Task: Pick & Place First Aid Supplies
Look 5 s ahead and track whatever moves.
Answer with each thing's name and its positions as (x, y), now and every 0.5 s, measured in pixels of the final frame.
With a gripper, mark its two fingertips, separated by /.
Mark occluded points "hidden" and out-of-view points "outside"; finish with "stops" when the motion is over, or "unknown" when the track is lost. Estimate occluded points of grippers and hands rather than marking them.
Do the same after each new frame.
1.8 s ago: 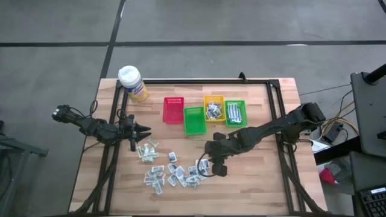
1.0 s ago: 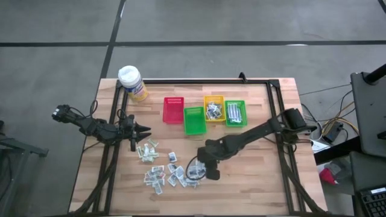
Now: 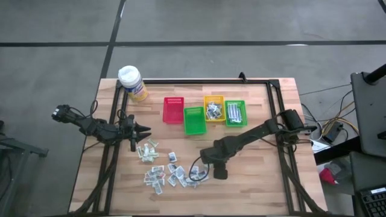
small white sachet: hidden (210, 162) (210, 162) hidden hidden hidden hidden hidden (212, 149) (207, 124) (208, 98)
robot's right gripper: (216, 166)/(216, 163) (223, 164)/(223, 160) (216, 155)/(216, 152) (218, 157)/(220, 152) (219, 158)/(222, 154) (220, 161)/(223, 157) (222, 159)/(224, 158) (224, 157)/(224, 156) (217, 152)/(217, 152) (204, 123)/(204, 123) (211, 92)/(211, 92)

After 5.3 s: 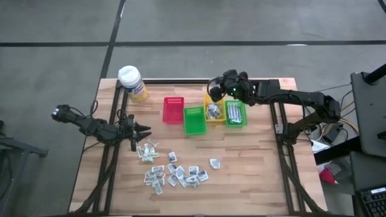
small white sachet: (214, 86) (219, 83) hidden hidden hidden hidden hidden hidden hidden hidden (212, 108)
robot's right gripper: (218, 80)/(218, 80) (223, 86)/(223, 86) (220, 97)/(220, 97) (220, 105)/(220, 105) (216, 109)/(216, 109) (215, 108)/(215, 108) (215, 108)/(215, 108) (214, 109)/(216, 108) (215, 110)/(219, 109) (211, 118)/(214, 116) (211, 142)/(212, 140)

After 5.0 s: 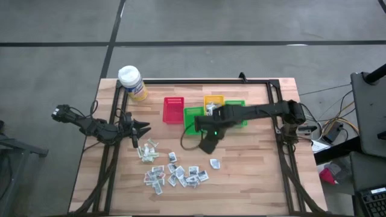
robot's right gripper: (211, 142)/(212, 140) (216, 154)/(217, 151) (217, 156)/(218, 152) (217, 159)/(216, 153) (218, 163)/(216, 158) (215, 162)/(214, 157) (217, 164)/(217, 159) (217, 163)/(217, 159) (218, 161)/(218, 161) (220, 157)/(220, 157) (220, 151)/(220, 151)

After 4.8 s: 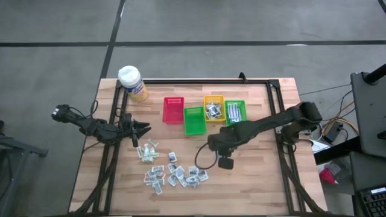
small white sachet: hidden (218, 140) (222, 124) (213, 114) (213, 104) (212, 103) (212, 106) stops
robot's right gripper: (220, 154)/(220, 154) (217, 137)/(217, 137) (217, 110)/(217, 110) (215, 99)/(215, 98) (211, 94)/(211, 94) (212, 95)/(212, 95) (214, 103)/(214, 103) (214, 106)/(214, 106) (214, 106)/(214, 106) (213, 106)/(213, 105) (216, 107)/(216, 103)

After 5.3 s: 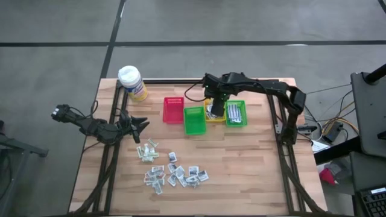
robot's right gripper: (216, 103)/(216, 100) (213, 110)/(213, 107) (211, 133)/(211, 131) (204, 159)/(204, 157) (205, 172)/(204, 170) (205, 175)/(204, 171) (207, 177)/(205, 171) (206, 176)/(204, 169) (201, 175)/(199, 167) (203, 174)/(201, 168) (204, 172)/(204, 169)

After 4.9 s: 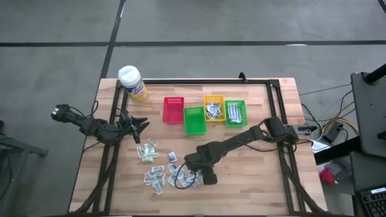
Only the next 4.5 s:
small white sachet: (202, 176) (205, 172) (215, 165) (217, 158) (215, 142) (211, 125) (213, 110) (214, 102) (213, 103) (212, 107)
robot's right gripper: (204, 173)/(203, 168) (208, 166)/(208, 166) (220, 159)/(220, 159) (220, 153)/(220, 153) (218, 142)/(218, 142) (215, 119)/(215, 119) (219, 97)/(219, 97) (218, 92)/(218, 92) (214, 98)/(214, 98) (215, 102)/(215, 102)

